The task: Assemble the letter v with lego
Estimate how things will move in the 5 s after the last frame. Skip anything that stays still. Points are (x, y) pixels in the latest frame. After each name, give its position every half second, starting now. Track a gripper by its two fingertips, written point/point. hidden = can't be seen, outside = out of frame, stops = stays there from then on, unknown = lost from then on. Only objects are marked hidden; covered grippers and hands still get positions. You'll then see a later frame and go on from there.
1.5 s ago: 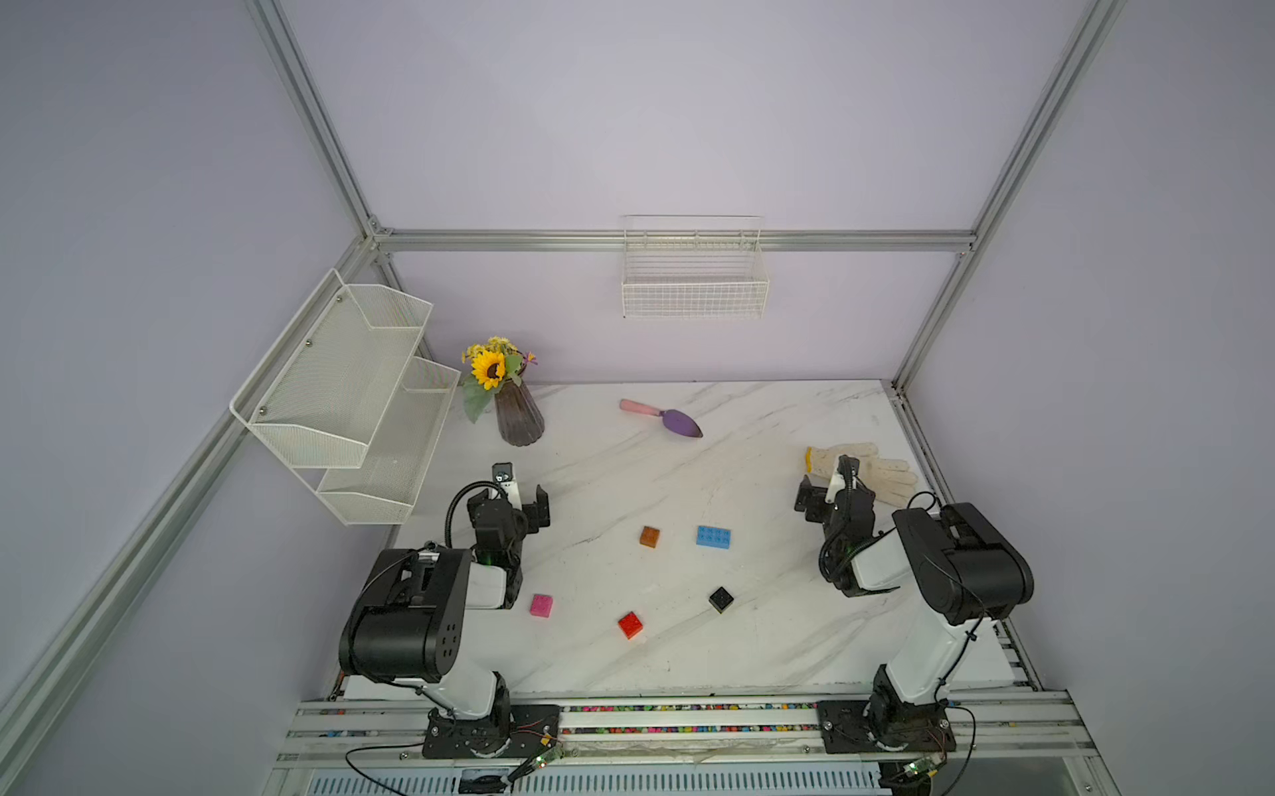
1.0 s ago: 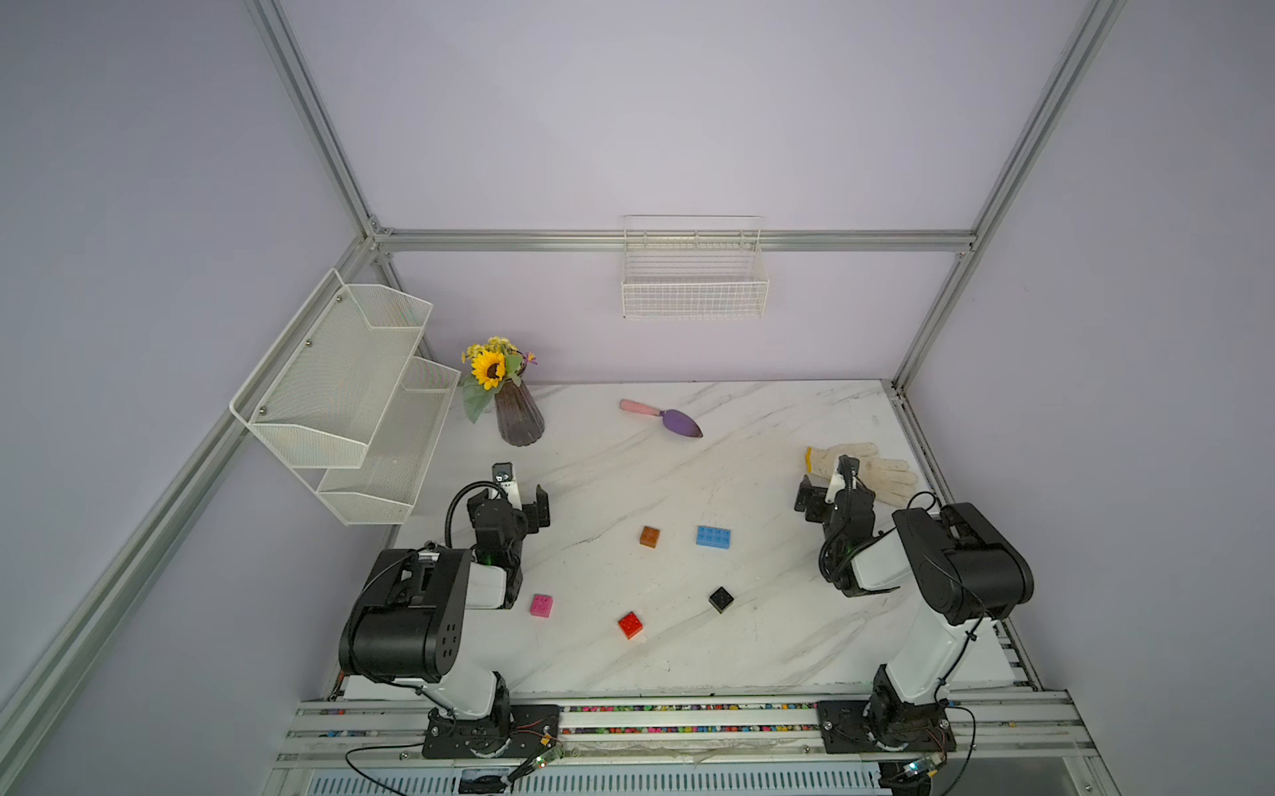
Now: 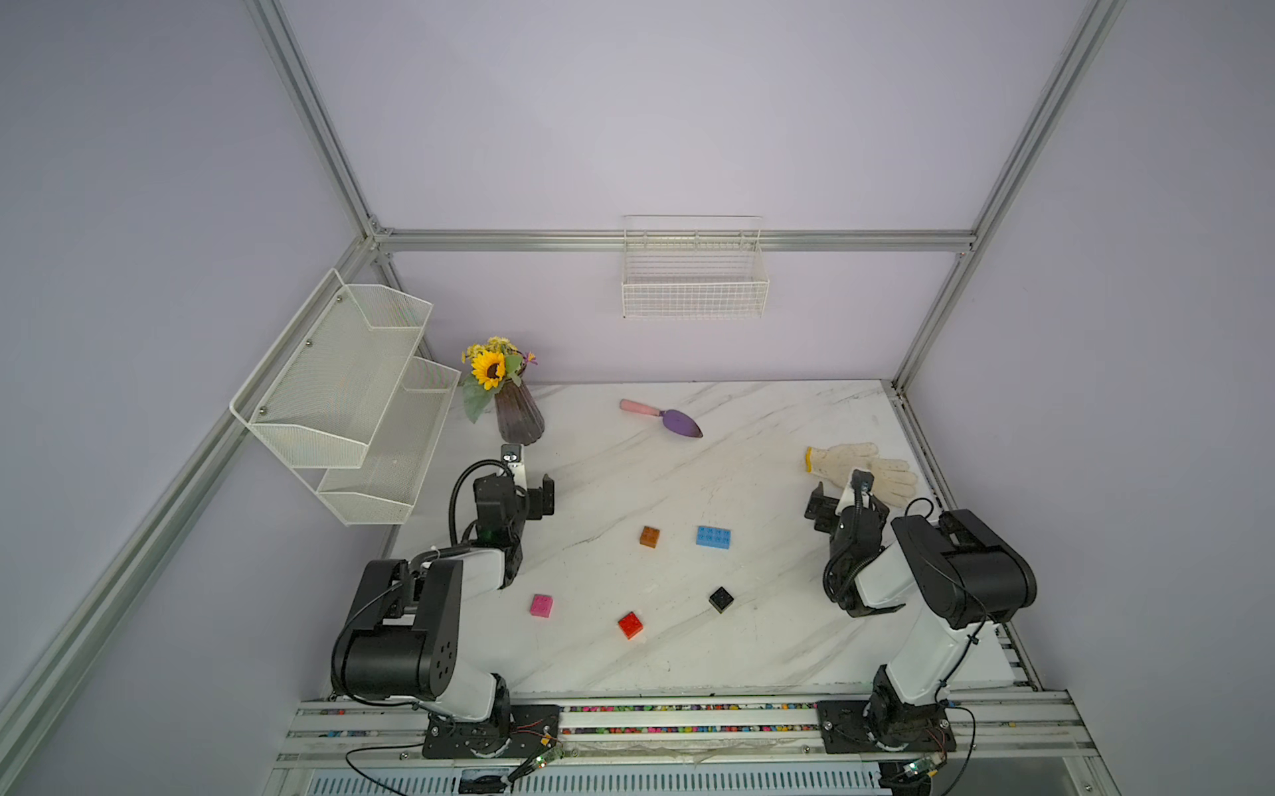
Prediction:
long blue lego brick: (713, 537) (713, 537) (713, 537) (713, 537) (713, 537) hidden hidden hidden hidden (637, 490) (637, 490)
robot's left gripper: (498, 474)/(547, 476) (624, 422)/(662, 450) (690, 498)/(712, 536) (707, 513)/(720, 553) (710, 522)/(718, 550) (709, 514)/(714, 530) (662, 472)/(671, 484) (641, 476)/(651, 487) (632, 483)/(654, 501) (617, 463)/(659, 479) (584, 535)/(631, 533)
robot's right gripper: (819, 484)/(867, 494) (807, 426)/(860, 435) (788, 457)/(835, 467) (769, 478)/(813, 488) (773, 481)/(815, 492) (769, 485)/(810, 496) (757, 490)/(797, 501) (746, 489)/(784, 499) (738, 490)/(776, 500) (727, 491)/(761, 498) (708, 507)/(741, 511)

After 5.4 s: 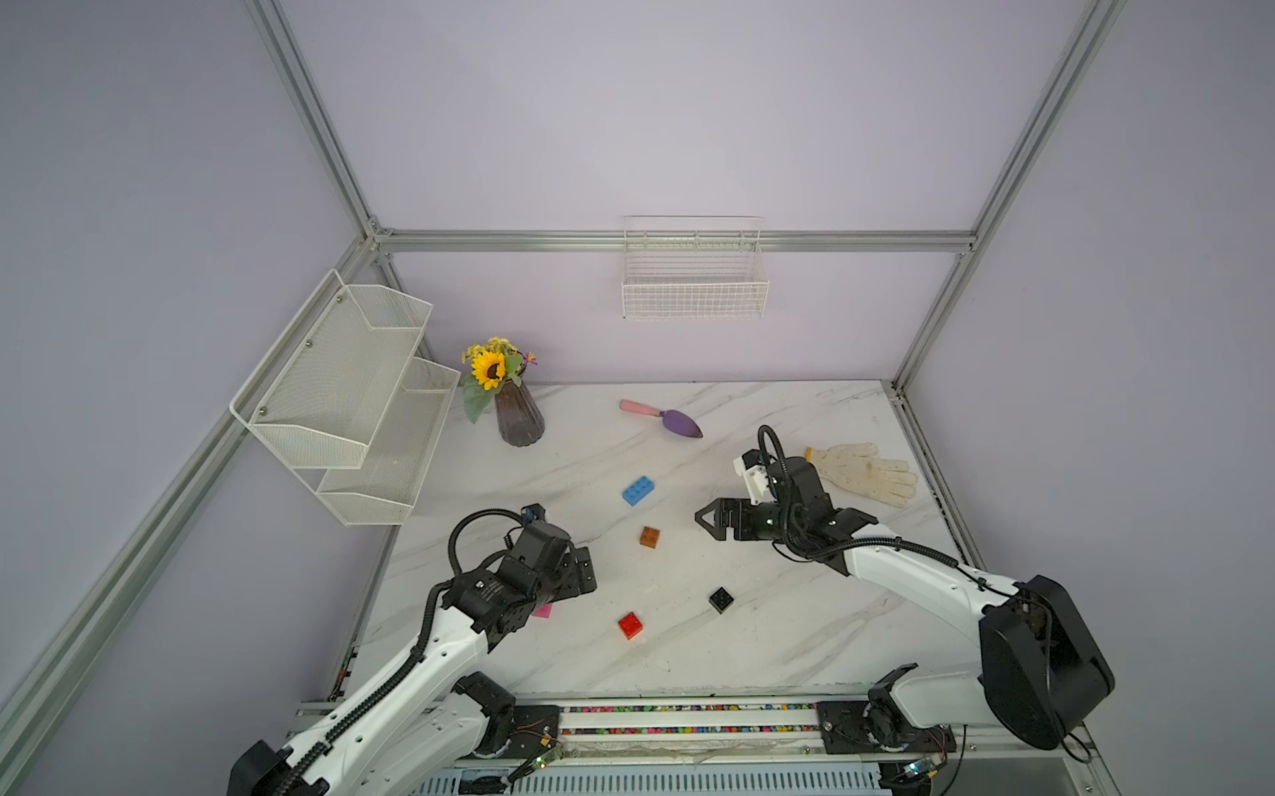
pink lego brick: (540, 605) hidden hidden hidden hidden (580, 575) (582, 577) hidden hidden hidden hidden
robot's left gripper: (541, 576)/(591, 564) (517, 612)/(568, 593) (525, 617)/(563, 601) (539, 609)/(563, 600) (555, 582)/(585, 573) (563, 566)/(599, 561) (565, 575)/(593, 572) (567, 577)/(591, 575) (571, 577)/(587, 575) (587, 569)/(603, 568) (619, 531)/(634, 533)

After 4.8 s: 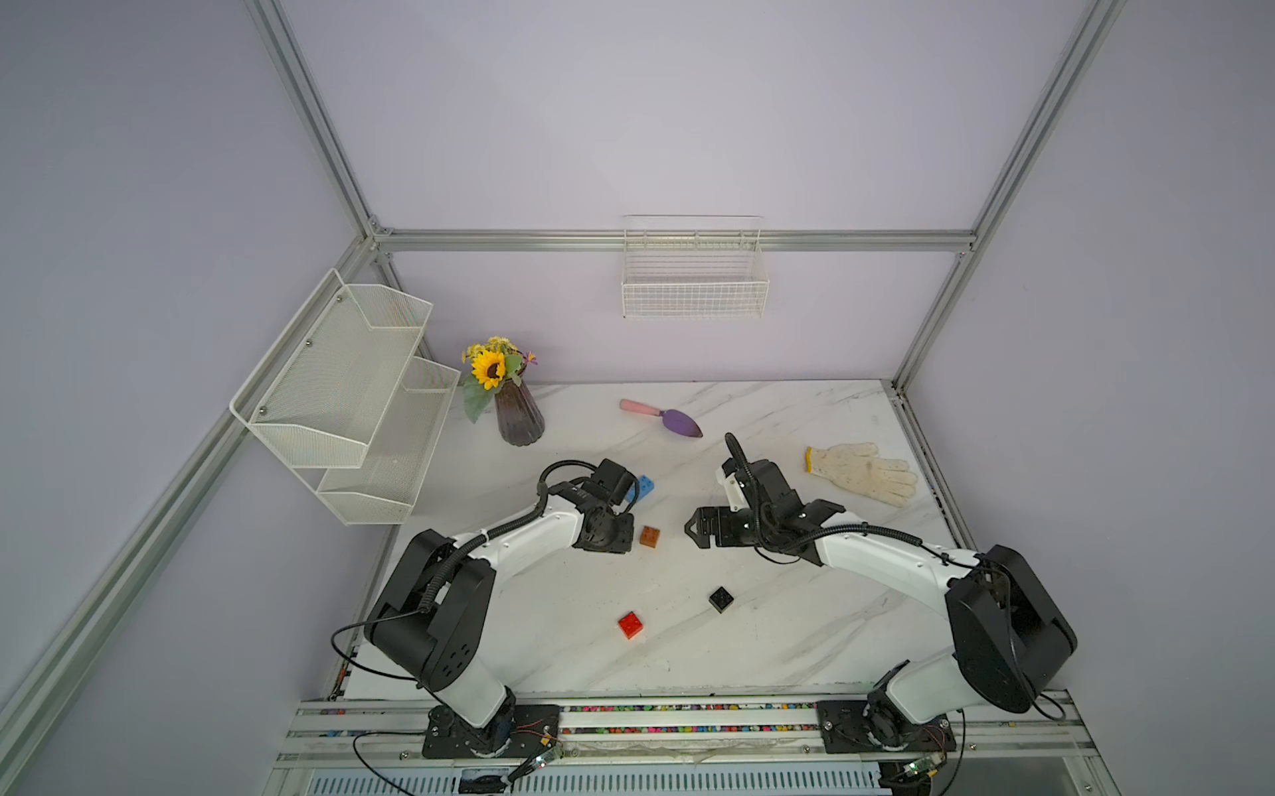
robot's left gripper: (607, 540)/(623, 541) (631, 525)/(646, 527) (646, 531)/(661, 535) (645, 532)/(660, 536) (643, 536)/(658, 540) (641, 537)/(656, 540) (642, 539)/(657, 542) (641, 543)/(656, 546) stops
robot's right gripper: (685, 529)/(725, 528) (694, 559)/(731, 552) (696, 565)/(731, 557) stops

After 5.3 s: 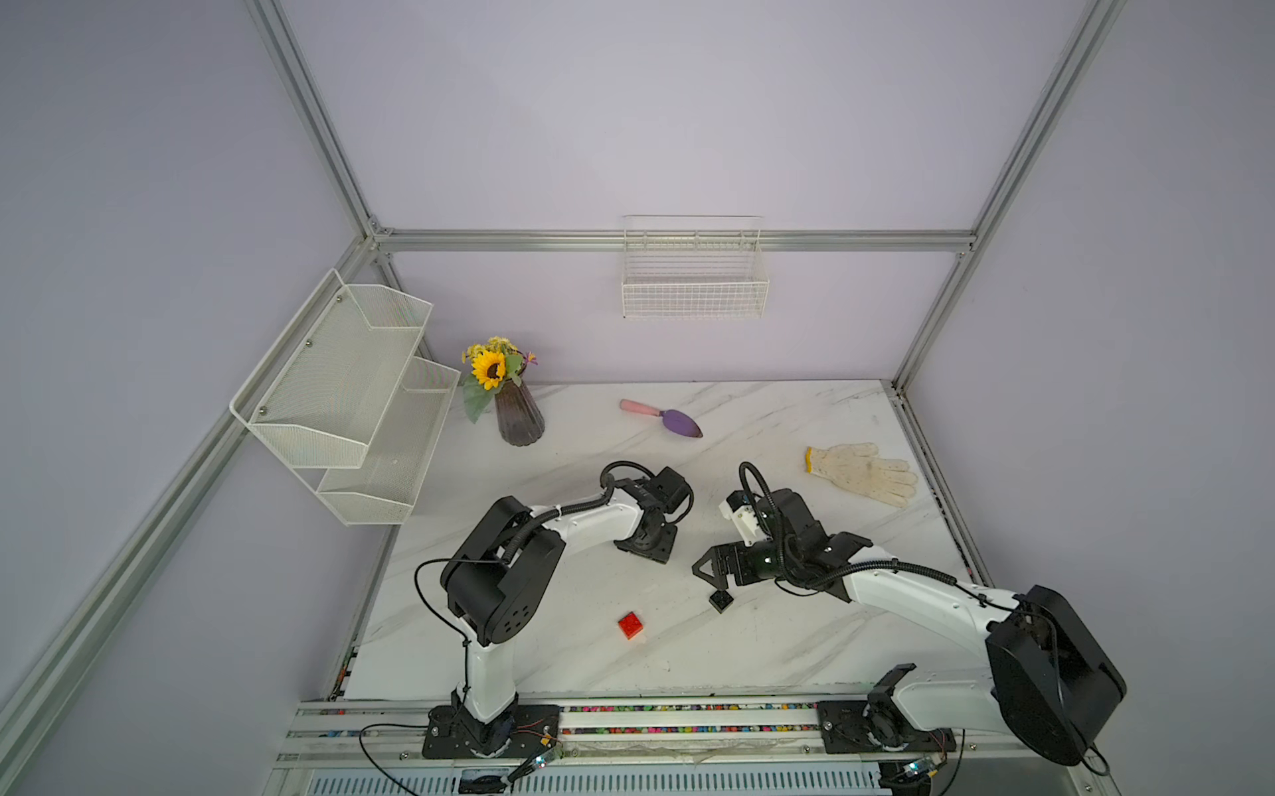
robot's left gripper: (638, 544)/(662, 552) (642, 537)/(666, 544) (646, 533)/(666, 538) (651, 531)/(666, 535) (649, 536)/(664, 541) (630, 497)/(644, 503) (616, 483)/(629, 489) (617, 493)/(630, 500) (619, 490)/(631, 497) stops

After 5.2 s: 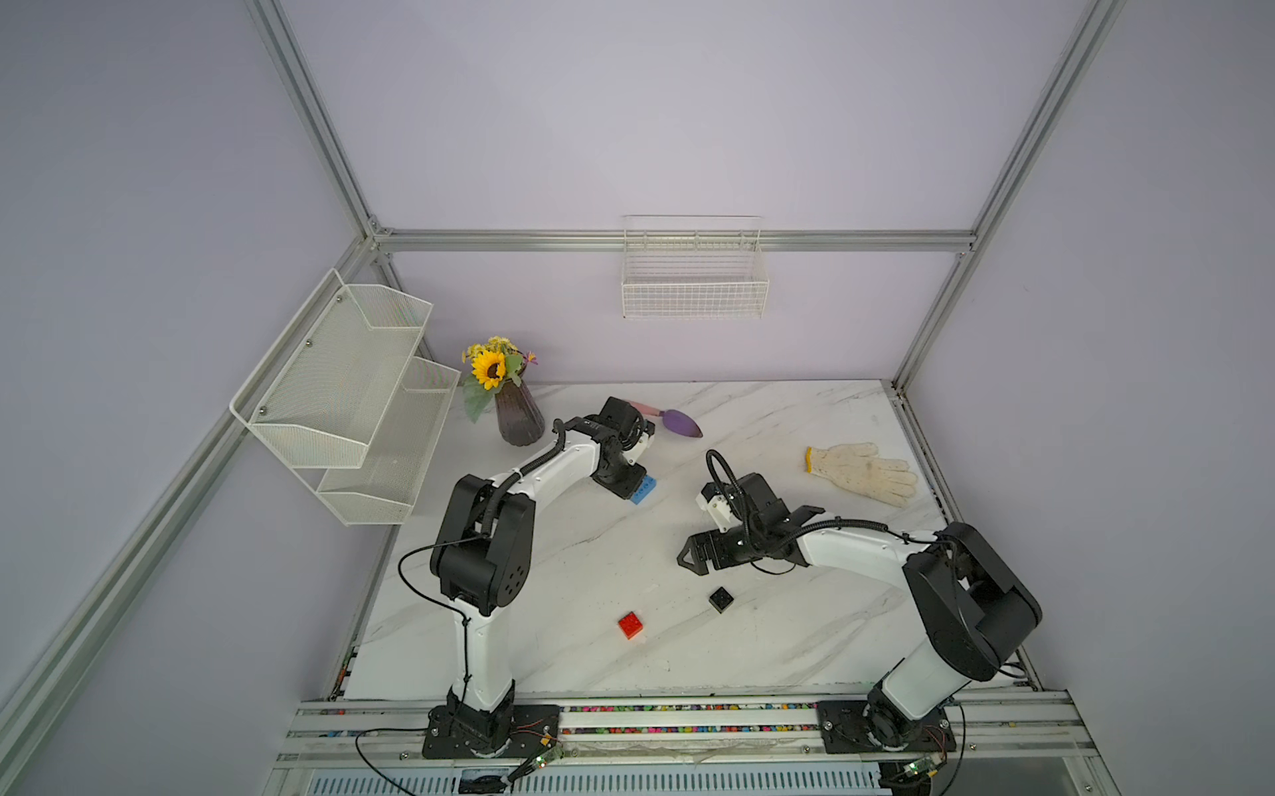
long blue lego brick: (640, 490) (641, 490) (641, 490) (641, 490) hidden hidden hidden hidden hidden hidden (671, 499)
robot's left gripper: (623, 481)/(635, 488) (627, 485)/(639, 492) (627, 488)/(638, 495) (628, 491)/(639, 499) (642, 493)/(654, 499) (656, 497)/(668, 504) (655, 496)/(666, 505) (657, 499)/(670, 506) (658, 503)/(671, 511) stops
robot's right gripper: (678, 562)/(713, 553) (678, 562)/(713, 553) (678, 562)/(713, 554) (679, 562)/(713, 553) (684, 559)/(720, 550) (697, 546)/(736, 539) (705, 538)/(744, 533) stops

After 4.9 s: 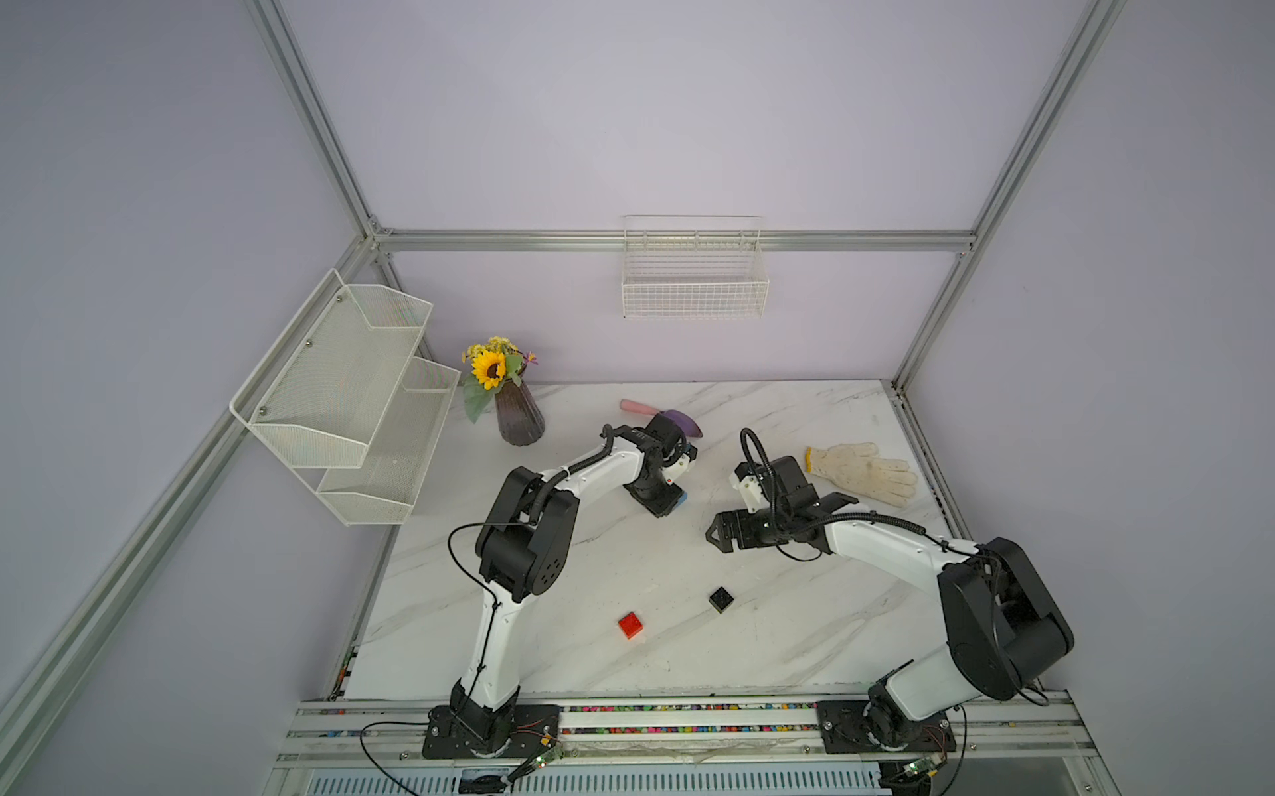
pink lego brick: hidden hidden hidden (645, 501) hidden (632, 478) stops
robot's left gripper: (658, 508)/(668, 517) (656, 508)/(667, 517) (647, 504)/(663, 517) (639, 494)/(659, 510) (608, 476)/(646, 499) (594, 491)/(638, 508) (564, 522)/(615, 523) (545, 544)/(597, 538) (538, 548)/(589, 539) stops
robot's right gripper: (707, 536)/(745, 532) (708, 535)/(745, 531) (707, 536)/(745, 532) (704, 542)/(740, 538) (697, 544)/(733, 534) (683, 587)/(717, 570) (622, 635)/(658, 606) (612, 633)/(642, 612) (619, 632)/(645, 613) stops

